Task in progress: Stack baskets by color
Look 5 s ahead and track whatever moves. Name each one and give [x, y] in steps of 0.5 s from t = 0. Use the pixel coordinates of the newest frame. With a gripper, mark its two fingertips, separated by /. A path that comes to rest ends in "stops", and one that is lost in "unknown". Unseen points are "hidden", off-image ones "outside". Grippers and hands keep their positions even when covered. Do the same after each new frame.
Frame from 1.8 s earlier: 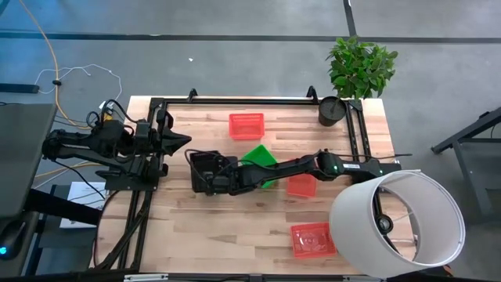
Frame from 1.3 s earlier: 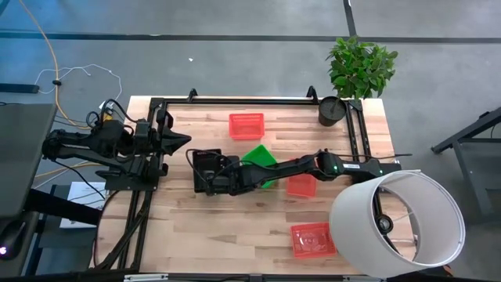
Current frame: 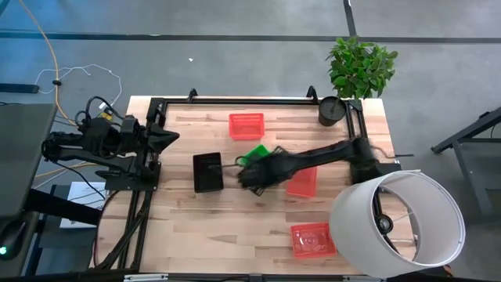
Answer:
robot's left gripper: [180, 135]/[180, 135] [182, 131]/[182, 131] [196, 136]/[196, 137] [197, 130]/[198, 138] [197, 128]/[198, 140] [195, 124]/[197, 135] stops
robot's right gripper: [261, 173]/[269, 163] [269, 161]/[273, 153] [278, 154]/[280, 143] [278, 152]/[280, 141] [278, 147]/[280, 138] [269, 120]/[280, 119] [261, 129]/[270, 128] [259, 127]/[265, 127] [261, 129]/[264, 129] [265, 124]/[265, 124] [269, 120]/[269, 120]

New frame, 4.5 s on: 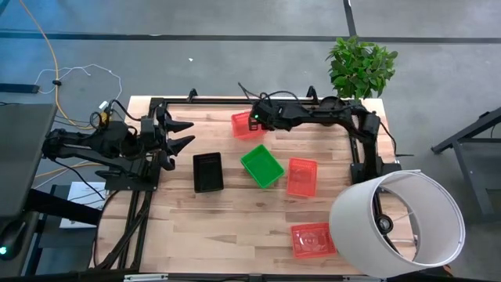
red plastic basket: [250, 125] [250, 125] [265, 145] [271, 156] [287, 168] [304, 177] stops
robot's left gripper: [194, 125]/[195, 136] [193, 124]/[194, 135] [195, 131]/[195, 143] [198, 136]/[198, 147] stops
robot's right gripper: [265, 124]/[265, 124] [269, 120]/[269, 120] [279, 134]/[279, 134] [284, 141]/[284, 141] [298, 149]/[298, 149] [307, 160]/[307, 160] [306, 160]/[306, 160] [306, 162]/[306, 159] [302, 162]/[303, 151] [274, 158]/[277, 152] [284, 164]/[284, 164]

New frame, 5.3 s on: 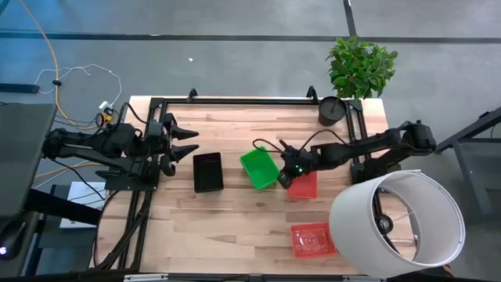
robot's left gripper: [199, 134]/[199, 145] [199, 135]/[199, 146] [199, 136]/[199, 147] [201, 145]/[201, 146] stops
robot's right gripper: [280, 172]/[280, 172] [271, 179]/[271, 179] [272, 153]/[272, 151] [269, 141]/[269, 133] [269, 141]/[269, 133] [269, 141]/[269, 133] [272, 156]/[273, 151] [309, 206]/[314, 201] [322, 217]/[327, 211] [315, 222]/[319, 215] [312, 225]/[314, 217]

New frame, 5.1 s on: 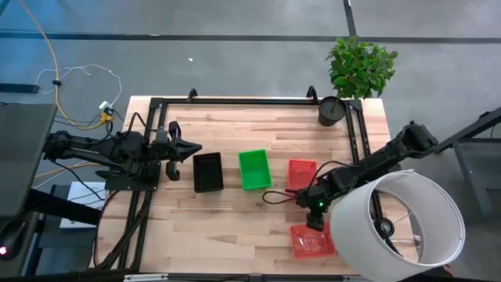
red plastic basket: [313, 240] [313, 240] [312, 239] [308, 238] [292, 232] [277, 184] [294, 161] [301, 164] [304, 172] [303, 176] [302, 177]
robot's right gripper: [311, 226]/[312, 218] [309, 225]/[308, 217] [310, 228]/[308, 219] [306, 227]/[306, 225] [288, 224]/[288, 224] [271, 176]/[271, 176] [301, 154]/[301, 154] [316, 163]/[316, 163] [317, 173]/[317, 173] [315, 176]/[315, 176] [314, 176]/[315, 176]

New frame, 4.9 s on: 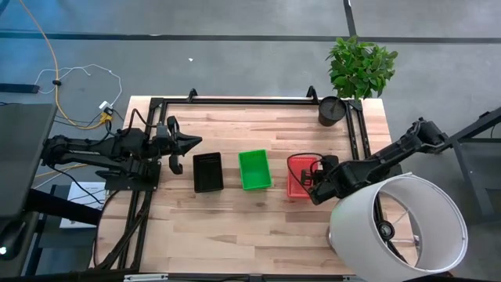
robot's left gripper: [202, 139]/[202, 139] [202, 139]/[202, 139] [202, 140]/[202, 140] [202, 145]/[202, 145] [200, 142]/[200, 142] [201, 141]/[201, 141] [202, 144]/[202, 144] [201, 144]/[201, 144] [201, 156]/[201, 156] [197, 162]/[197, 162] [197, 164]/[197, 164]
robot's right gripper: [314, 177]/[314, 177] [312, 177]/[319, 177] [307, 170]/[316, 167] [277, 157]/[281, 149] [273, 154]/[273, 146] [290, 146]/[290, 146] [292, 161]/[292, 161] stops

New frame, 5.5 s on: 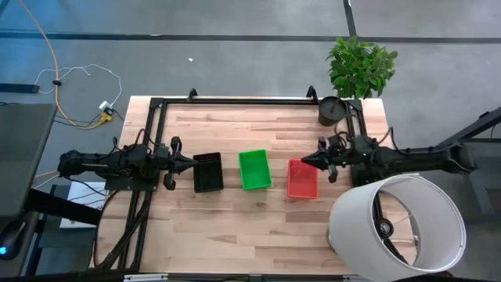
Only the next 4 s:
robot's right gripper: [301, 161]/[301, 161] [307, 163]/[307, 163] [312, 169]/[312, 169] stops

